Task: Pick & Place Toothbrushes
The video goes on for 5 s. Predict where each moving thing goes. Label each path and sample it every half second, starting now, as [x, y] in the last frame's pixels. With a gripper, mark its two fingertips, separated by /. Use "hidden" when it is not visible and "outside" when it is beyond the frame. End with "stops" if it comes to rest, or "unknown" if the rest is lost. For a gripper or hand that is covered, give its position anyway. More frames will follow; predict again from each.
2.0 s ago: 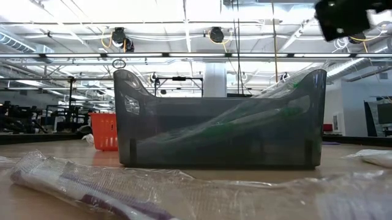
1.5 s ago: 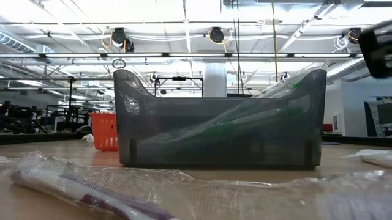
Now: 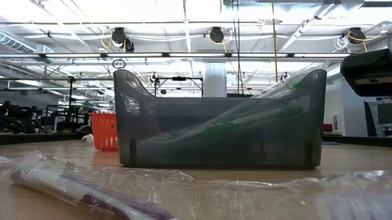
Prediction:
green toothbrush in clear wrapper: hidden hidden hidden hidden hidden hidden hidden hidden hidden [211, 42] [193, 50]
robot's left gripper: outside outside outside outside outside outside outside outside outside [218, 44]/[219, 43] [198, 57]/[199, 56]

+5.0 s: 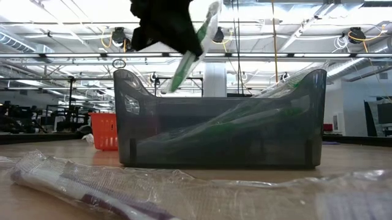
green toothbrush in clear wrapper: [193, 50] [188, 79] [195, 116] [199, 117] stops
blue toothbrush in clear wrapper: hidden hidden hidden hidden hidden hidden hidden hidden hidden [11, 115] [39, 10]
robot's left gripper: [198, 57]/[199, 56] [192, 88]/[193, 87] [189, 96]/[194, 91] [178, 75]/[184, 62] [64, 64]/[50, 47] outside outside outside outside outside [36, 10]/[35, 9]

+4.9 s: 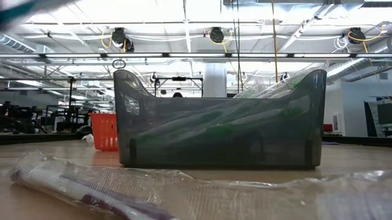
blue toothbrush in clear wrapper: [20, 11] [119, 7] [181, 5] [183, 5] [183, 5] [184, 5] [183, 5] [209, 13] [238, 54] [224, 63] [210, 73]
robot's right gripper: outside outside outside outside outside outside outside outside [240, 43]/[241, 44] [232, 57]/[233, 58] [212, 73]/[213, 74]

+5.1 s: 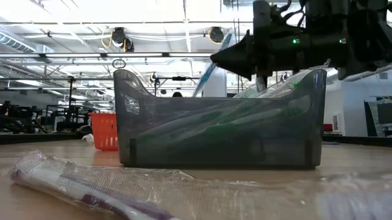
gray-purple toothbrush in clear wrapper: [89, 139] [89, 139] [89, 139] [89, 139] [89, 139] [89, 139] [89, 139] [89, 139] [89, 139] [87, 139] [89, 110]
robot's left gripper: outside outside outside [169, 1]/outside [102, 60]/[110, 61] [91, 92]/[99, 93] [90, 124]/[98, 123] [83, 134]/[92, 133] [82, 145]/[91, 145] [80, 143]/[81, 143] [89, 117]/[90, 117]
robot's right gripper: [211, 69]/[212, 71] [210, 74]/[213, 80] [211, 55]/[216, 65] [228, 38]/[232, 47] [264, 15]/[257, 30] outside/[280, 6] outside/[278, 6] outside/[278, 6] outside/[279, 6] outside/[279, 9] outside/[277, 11]

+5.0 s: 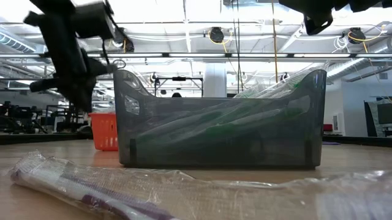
gray-purple toothbrush in clear wrapper: [89, 110] [127, 71] [164, 32] [189, 9] [197, 9] [205, 9] [213, 28] [219, 58] [217, 79] [215, 87] [213, 87]
robot's left gripper: [89, 117]/[90, 117] [128, 50]/[128, 50] [161, 14]/[161, 14] [186, 13]/[186, 13] [203, 7]/[203, 7] [201, 14]/[201, 13] [192, 31]/[197, 22] [193, 36]/[198, 27] [195, 44]/[200, 37] [195, 54]/[200, 51] [187, 74]/[192, 74]
robot's right gripper: outside/[277, 11] outside/[244, 13] outside/[220, 16] outside/[208, 9] outside/[208, 7] [208, 4]/[208, 6] [206, 34]/[206, 35] [220, 71]/[220, 72] [217, 95]/[217, 95] [215, 100]/[215, 100] [214, 101]/[216, 101]

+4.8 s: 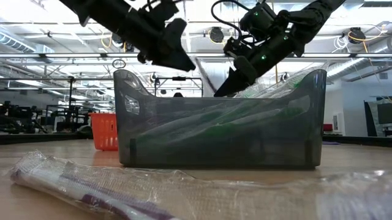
robot's left gripper: [191, 68]/[196, 67] [187, 75]/[192, 75] [182, 77]/[187, 77] [171, 82]/[176, 85] [170, 90]/[174, 92] [167, 93]/[172, 95] [166, 95]/[170, 97] [165, 94]/[170, 96] [166, 82]/[171, 84] [169, 86]/[173, 87] [169, 89]/[173, 90]
robot's right gripper: [215, 101]/[216, 101] [214, 101]/[216, 101] [209, 105]/[210, 106] [200, 120]/[201, 120] [197, 123]/[199, 124] [193, 120]/[196, 121] [193, 120]/[196, 121] [194, 120]/[196, 121] [197, 117]/[199, 118] [195, 112]/[197, 117] [204, 129]/[206, 130]

